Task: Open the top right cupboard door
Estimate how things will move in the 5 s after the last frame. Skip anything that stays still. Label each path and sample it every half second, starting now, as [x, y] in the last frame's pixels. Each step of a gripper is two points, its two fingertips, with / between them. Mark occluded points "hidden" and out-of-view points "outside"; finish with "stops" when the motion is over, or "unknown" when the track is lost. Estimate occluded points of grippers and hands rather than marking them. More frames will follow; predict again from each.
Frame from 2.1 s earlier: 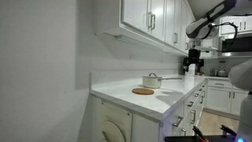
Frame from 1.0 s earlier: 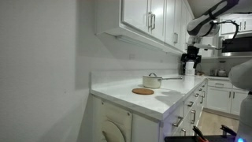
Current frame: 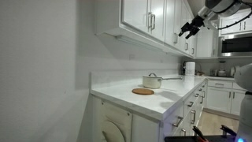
gripper: [186, 38]/[179, 36] [176, 26]/[171, 23] [171, 21]/[165, 19] [164, 20]/[158, 17] [163, 19]/[157, 17] [159, 20]/[153, 19] [159, 22]/[153, 21] [159, 21]/[153, 21] [155, 21]/[153, 21] [155, 22]/[154, 22] [156, 21]/[156, 21]

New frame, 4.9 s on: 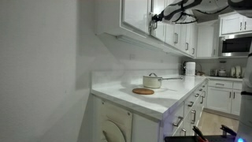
white cupboard door: [159, 19] [160, 19] [161, 19] [161, 19] [162, 19] [163, 19] [165, 18] [169, 18] [172, 18] [174, 18] [174, 18]
gripper: [156, 22]/[155, 22] [158, 21]/[158, 21] [161, 21]/[161, 21] [161, 21]/[161, 21] [162, 21]/[162, 21] [165, 21]/[165, 21] [168, 21]/[168, 21] [173, 20]/[173, 20] [178, 20]/[178, 20] [180, 20]/[180, 20] [181, 20]/[181, 20]

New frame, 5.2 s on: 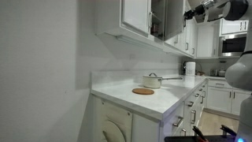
white cupboard door: [174, 18] [175, 18] [177, 18] [181, 18] [182, 19] [182, 19] [181, 19] [179, 18] [176, 18] stops
gripper: [181, 20]/[181, 20] [183, 21]/[183, 20] [184, 21]/[184, 21] [196, 25]/[195, 23] [203, 27]/[197, 24] [208, 25]/[199, 22] [210, 19]/[199, 19] [204, 22]/[193, 22] [200, 25]/[189, 26] [202, 26]/[191, 27] [213, 22]/[200, 23]

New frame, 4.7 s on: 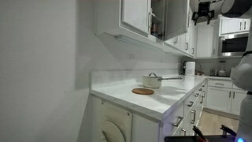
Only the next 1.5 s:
gripper: [207, 25]/[195, 26] [214, 22]/[202, 23] stops

